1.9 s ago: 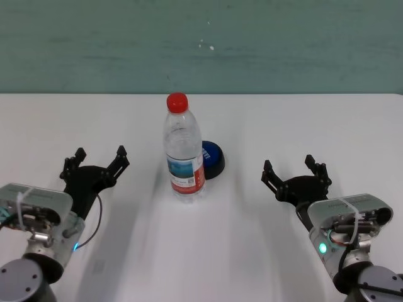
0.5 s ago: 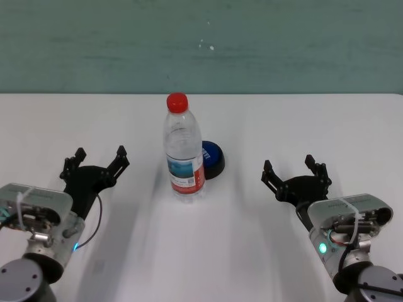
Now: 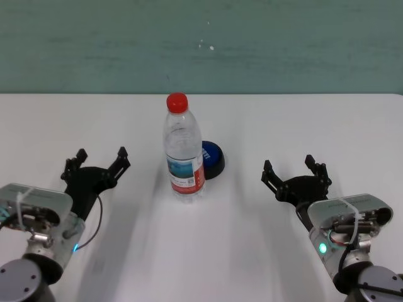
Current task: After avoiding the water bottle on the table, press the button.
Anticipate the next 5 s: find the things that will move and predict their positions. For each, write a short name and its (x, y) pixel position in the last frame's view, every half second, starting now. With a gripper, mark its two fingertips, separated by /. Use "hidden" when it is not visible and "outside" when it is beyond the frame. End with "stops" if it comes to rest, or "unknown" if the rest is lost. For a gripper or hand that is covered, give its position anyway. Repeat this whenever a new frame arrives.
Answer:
robot's left gripper: (74, 145)/(115, 151) (75, 151)/(115, 158) (68, 154)/(109, 163) (65, 154)/(106, 165) (69, 158)/(110, 171) (81, 164)/(122, 180) (88, 166)/(130, 185) (93, 167)/(134, 187) (99, 169)/(139, 189) (107, 171)/(146, 191) (112, 171)/(151, 190)

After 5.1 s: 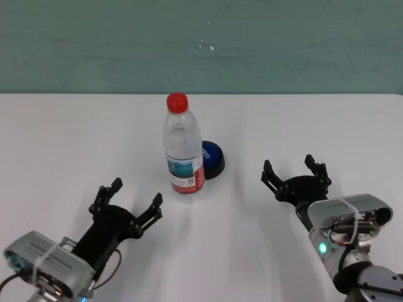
robot's left gripper: (113, 170)/(152, 190) (120, 167)/(159, 187) (128, 165)/(167, 185) (135, 163)/(173, 183) (139, 160)/(177, 180) (141, 158)/(179, 178) (142, 157)/(179, 177) (140, 157)/(178, 176) (136, 159)/(173, 178) (126, 161)/(164, 180) (110, 161)/(148, 179)

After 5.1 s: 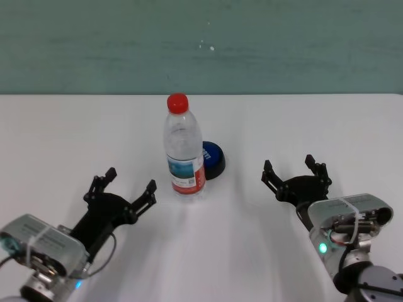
robot's left gripper: (107, 160)/(146, 178) (98, 159)/(137, 175) (96, 153)/(135, 170) (96, 146)/(135, 163) (97, 138)/(135, 154) (98, 129)/(136, 145) (102, 121)/(140, 138) (108, 117)/(144, 135) (111, 114)/(147, 132) (112, 109)/(148, 127) (114, 105)/(150, 123)

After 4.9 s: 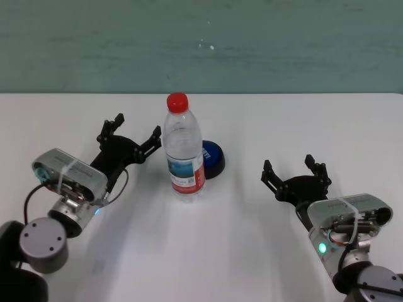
robot's left gripper: (114, 106)/(150, 123) (116, 102)/(152, 120) (119, 100)/(155, 118) (120, 100)/(156, 118) (120, 99)/(156, 117) (120, 98)/(155, 115) (116, 96)/(152, 113) (103, 93)/(140, 109) (82, 91)/(120, 106) (63, 95)/(103, 109) (49, 107)/(91, 120)

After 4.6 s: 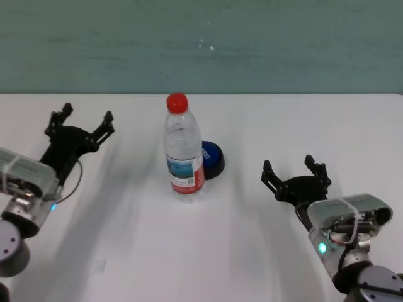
robot's left gripper: (60, 97)/(100, 110) (47, 110)/(89, 123) (42, 123)/(84, 137) (47, 135)/(89, 149) (57, 143)/(99, 158) (70, 147)/(111, 164) (81, 150)/(122, 168) (85, 151)/(126, 168) stops
robot's right gripper: (264, 157)/(304, 153) (264, 157)/(304, 153) (264, 157)/(304, 153) (264, 157)/(304, 153) (264, 157)/(304, 153) (264, 157)/(304, 153) (264, 157)/(304, 153) (264, 156)/(303, 151) (263, 150)/(301, 143) (257, 141)/(294, 131) (247, 130)/(283, 119)

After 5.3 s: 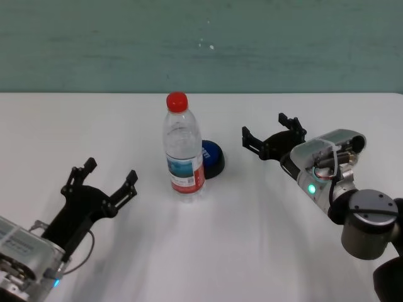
robot's right gripper: (240, 125)/(275, 113) (228, 121)/(260, 108) (216, 120)/(246, 106) (205, 121)/(235, 106) (200, 124)/(229, 110) (199, 129)/(227, 116) (199, 133)/(226, 121) (200, 130)/(228, 117) (203, 120)/(233, 106) (209, 117)/(241, 102) (220, 123)/(254, 109)

